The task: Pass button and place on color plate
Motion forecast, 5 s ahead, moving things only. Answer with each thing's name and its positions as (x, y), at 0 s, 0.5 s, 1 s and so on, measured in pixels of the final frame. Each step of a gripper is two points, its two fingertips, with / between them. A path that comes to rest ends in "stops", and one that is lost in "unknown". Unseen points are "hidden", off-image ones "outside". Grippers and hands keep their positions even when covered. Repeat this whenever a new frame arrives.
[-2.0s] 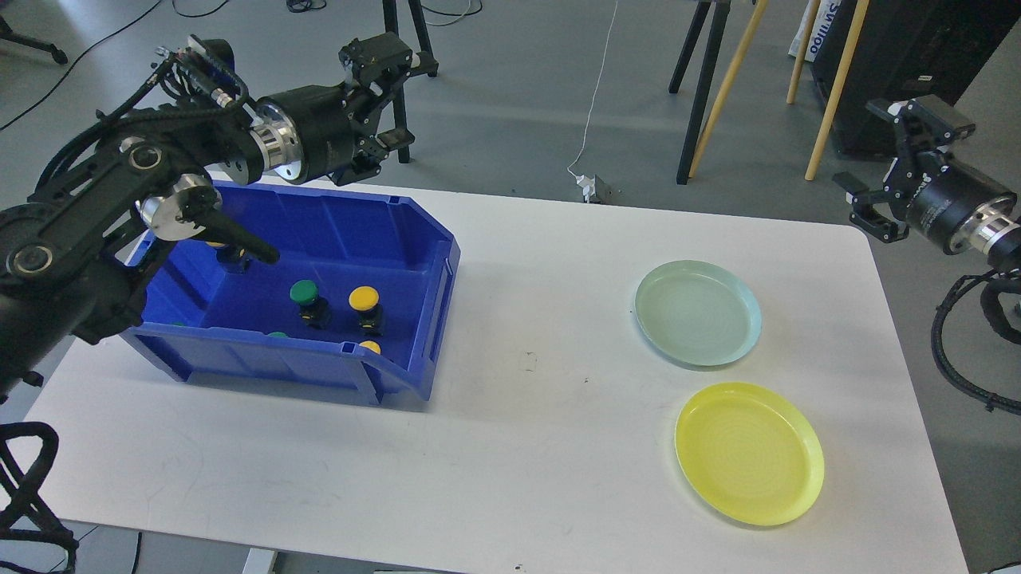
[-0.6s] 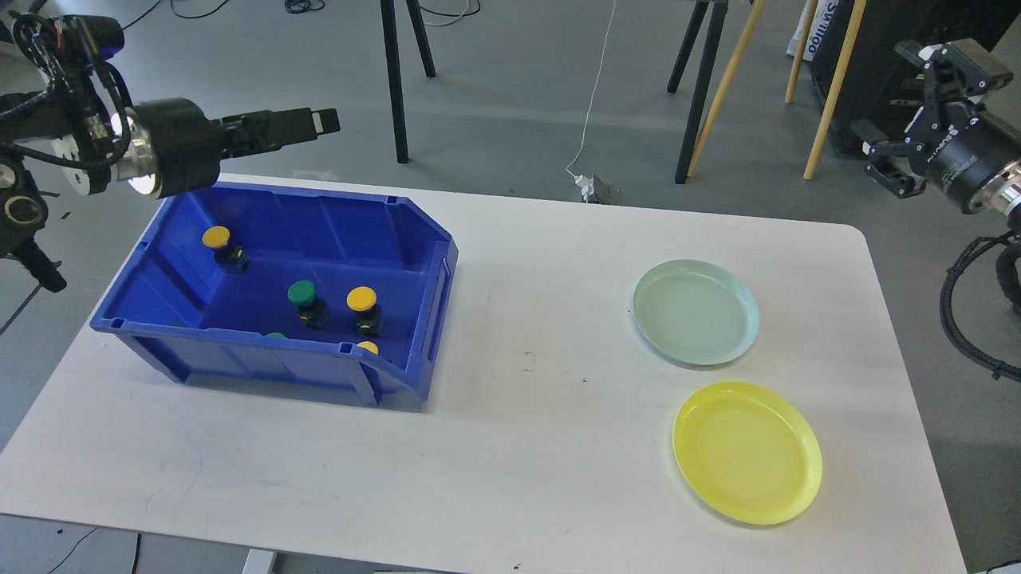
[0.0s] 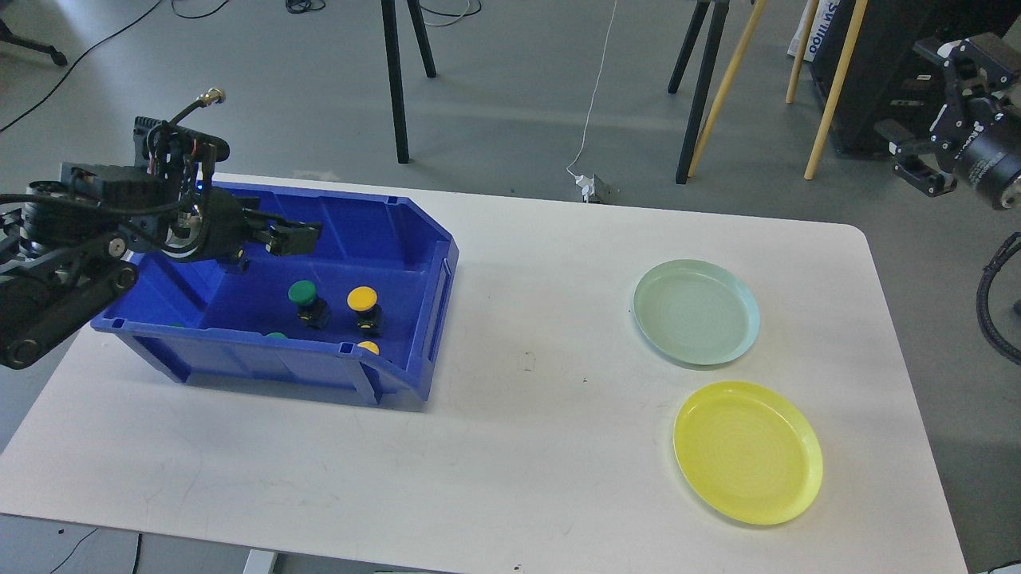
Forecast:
green push button: (308, 303) (308, 303) (308, 303) (308, 303) (308, 303) (311, 302) (314, 276) (342, 186) (473, 83) (578, 3) (602, 6)
robot's left gripper: (308, 232)/(249, 210) (319, 283)/(264, 258) (314, 296)/(260, 272) (322, 299)/(270, 277) (326, 309)/(275, 289) (315, 307)/(297, 299) (305, 282)/(290, 277) (327, 136)/(312, 136) (512, 27)/(503, 43) outside/(553, 11) outside/(580, 18)
robot's right gripper: (920, 44)/(882, 118) (924, 74)/(889, 145) (920, 89)/(887, 158) (920, 92)/(887, 161) (922, 92)/(889, 161) (922, 92)/(889, 161) (916, 92)/(884, 161) (871, 78)/(837, 148) outside/(718, 66) outside/(646, 41) outside/(617, 16)

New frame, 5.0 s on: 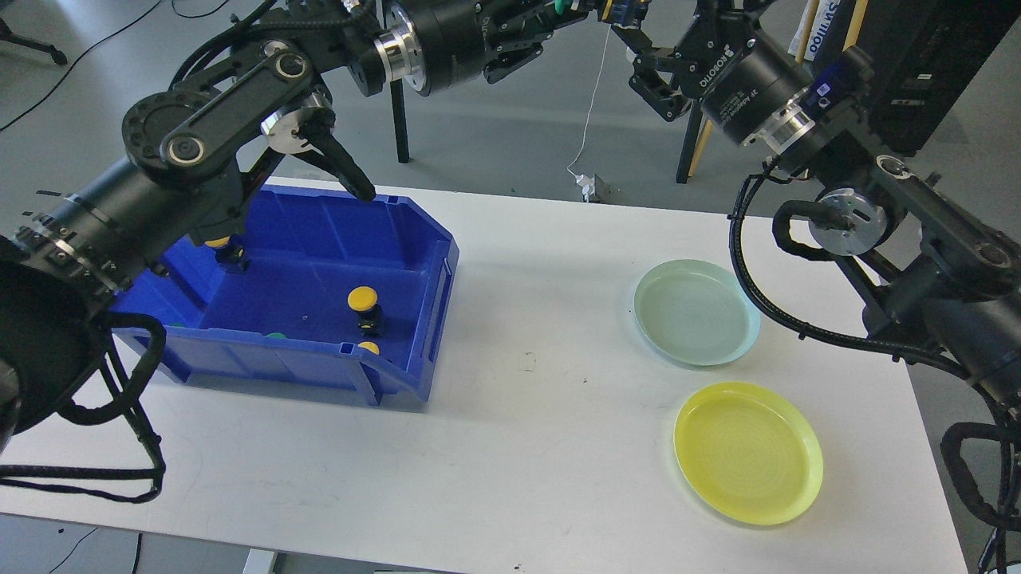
green push button: (603, 6) (603, 3) (603, 3) (636, 26) (709, 138) (724, 284) (704, 295) stops
robot's left gripper: outside/(580, 19) outside/(583, 20) outside/(578, 30) (609, 4)/(574, 73) outside/(476, 37) outside/(440, 10) outside/(437, 17) (359, 47)/(319, 85) (359, 217)/(304, 202) (370, 305)/(319, 284) (378, 311)/(335, 295)
robot's right gripper: outside/(618, 12) outside outside outside (718, 120)/(716, 126) (728, 280)/(729, 293) (728, 261)/(731, 308) (829, 178)/(811, 237) (956, 142)/(928, 207) (977, 156)/(951, 221) (971, 169)/(947, 233)

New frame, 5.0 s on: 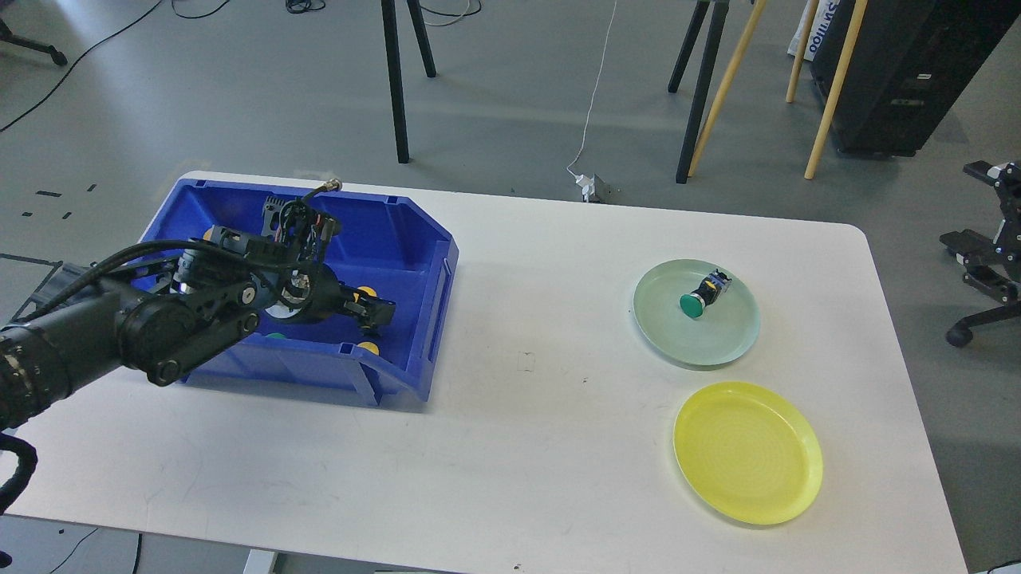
yellow push button: (368, 309) (366, 303) (337, 237) (398, 60) (587, 15) (620, 13) (628, 11) (627, 14) (644, 32) (759, 197) (790, 400)
robot's left gripper: (378, 311)/(336, 295) (359, 300)/(346, 296) (329, 232)/(315, 229) (398, 37)/(388, 48) (568, 3)/(558, 18) (600, 5)/(590, 21) (610, 3)/(599, 20) outside/(578, 45) outside/(550, 63) outside outside
robot's right gripper: (971, 168)/(947, 233) (967, 173)/(943, 237) (929, 170)/(906, 233) (860, 74)/(830, 141) outside/(700, 58) outside/(639, 43) outside/(633, 7) outside/(629, 8) outside/(647, 9) (784, 195)/(782, 204) (797, 400)/(798, 413)

